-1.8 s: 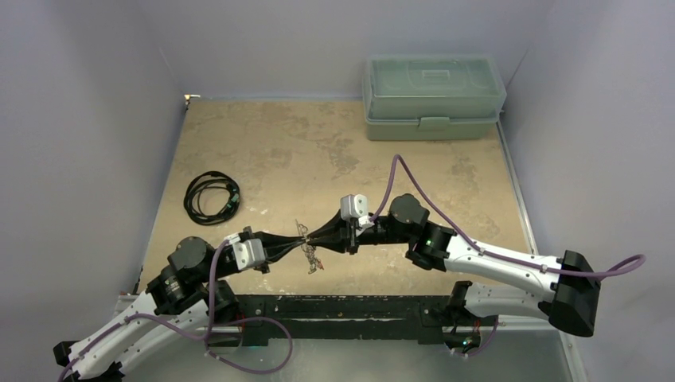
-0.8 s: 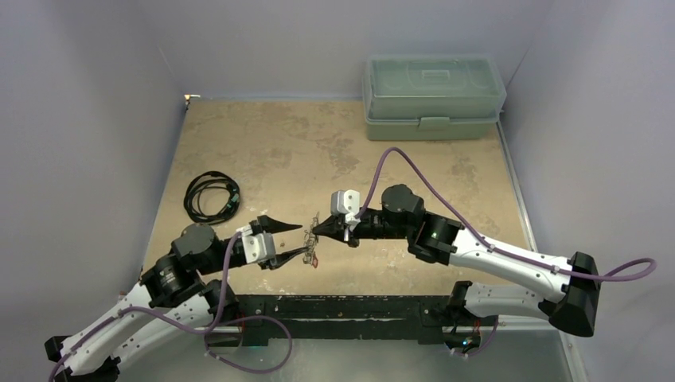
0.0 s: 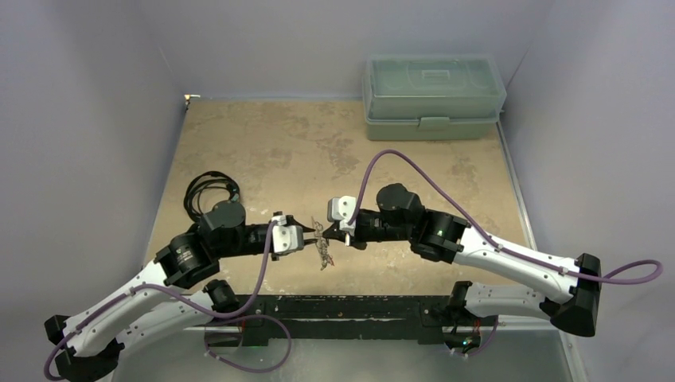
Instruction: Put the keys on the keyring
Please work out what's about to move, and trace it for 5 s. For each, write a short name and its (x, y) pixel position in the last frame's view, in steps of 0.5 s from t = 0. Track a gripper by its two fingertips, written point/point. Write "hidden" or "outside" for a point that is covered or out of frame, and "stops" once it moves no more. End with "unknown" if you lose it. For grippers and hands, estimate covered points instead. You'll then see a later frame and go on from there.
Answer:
robot's right gripper: (322, 234)/(322, 234) (322, 235)/(322, 235) (323, 236)/(323, 236) (322, 238)/(323, 228) (330, 232)/(334, 213) (324, 241)/(325, 226) (319, 242)/(319, 236) (318, 238)/(318, 238) (317, 235)/(317, 235) (317, 235)/(317, 235) (318, 243)/(319, 228)

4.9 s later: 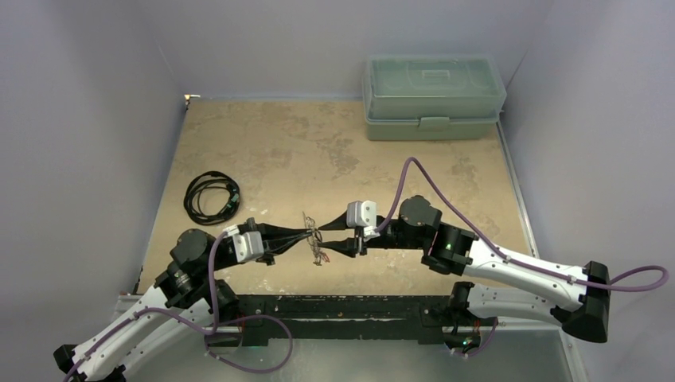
metal keyring with keys and red tag: (314, 240) (314, 242) (314, 245) (310, 249) (316, 251) (323, 246) (333, 245) (338, 250) (335, 254) stops
robot's left gripper: (311, 230)/(312, 232) (311, 230)/(312, 232) (312, 232)/(312, 234) (312, 233)/(312, 234) (313, 224)/(316, 242) (307, 223)/(309, 238) (314, 228)/(315, 238) (327, 231)/(327, 240) (330, 236)/(330, 242) (331, 241)/(331, 244) (333, 243)/(333, 244)
robot's right gripper: (317, 243)/(318, 229) (315, 239)/(316, 227) (312, 240)/(313, 233) (312, 236)/(312, 236) (317, 242)/(317, 242) (322, 233)/(322, 233) (338, 229)/(338, 229) (338, 237)/(338, 237) stops

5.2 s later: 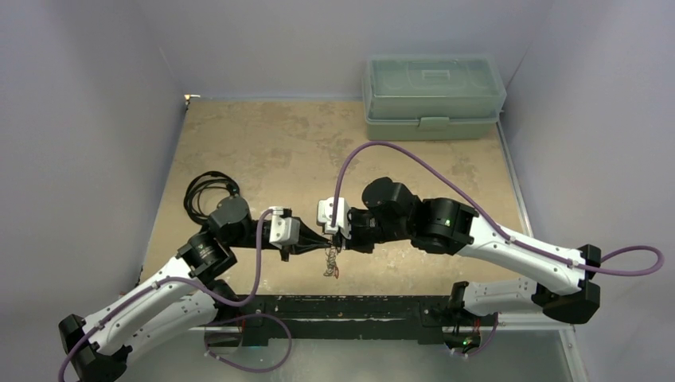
robot's right gripper: (333, 242)/(333, 235) (340, 234)/(342, 218) (333, 242)/(334, 228) (330, 245)/(331, 235) (329, 244)/(329, 237) (329, 240)/(329, 240) (328, 240)/(328, 240) (328, 240)/(328, 240) (327, 240)/(327, 240) (327, 246)/(327, 235) (325, 245)/(326, 232)

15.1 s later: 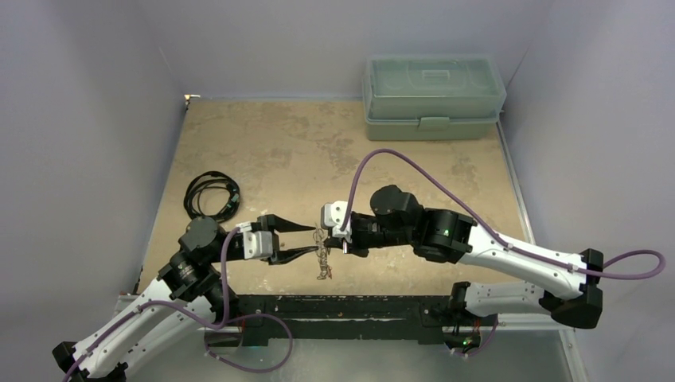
robot's left gripper: (317, 229)/(318, 246) (320, 232)/(321, 243) (325, 235)/(325, 245) (327, 235)/(327, 244) (327, 236)/(328, 244) (328, 238)/(328, 242) (329, 239)/(329, 241) (325, 239)/(325, 240) stops
robot's right gripper: (324, 242)/(324, 242) (331, 236)/(331, 236) (331, 237)/(331, 237) (331, 238)/(331, 238) (331, 239)/(331, 239) (330, 239)/(330, 239) (330, 240)/(330, 240) (333, 242)/(334, 225) (337, 246)/(339, 226) (327, 243)/(328, 230) (324, 241)/(325, 235)

